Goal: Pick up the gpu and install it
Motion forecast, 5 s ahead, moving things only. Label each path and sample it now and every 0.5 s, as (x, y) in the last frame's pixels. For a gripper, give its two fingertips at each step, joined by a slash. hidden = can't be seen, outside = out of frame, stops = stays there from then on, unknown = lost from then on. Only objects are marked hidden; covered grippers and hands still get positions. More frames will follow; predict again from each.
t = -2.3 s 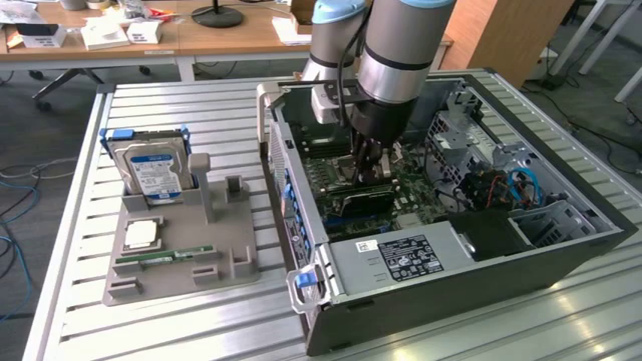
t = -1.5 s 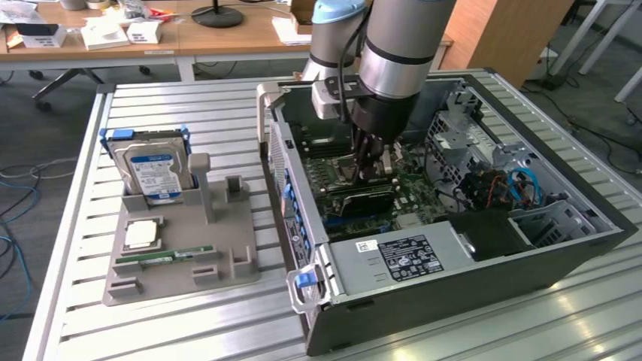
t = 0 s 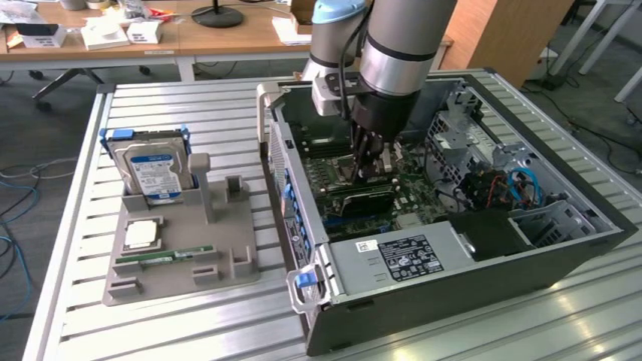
gripper: (358, 179)/(358, 179) (358, 179)/(358, 179) (357, 179)/(357, 179) (352, 180)/(352, 180) (347, 180)/(347, 180) (342, 181)/(342, 181) (336, 181)/(337, 181) (330, 181)/(330, 182) (325, 182)/(325, 182) (321, 182)/(321, 183) (317, 183)/(317, 183)

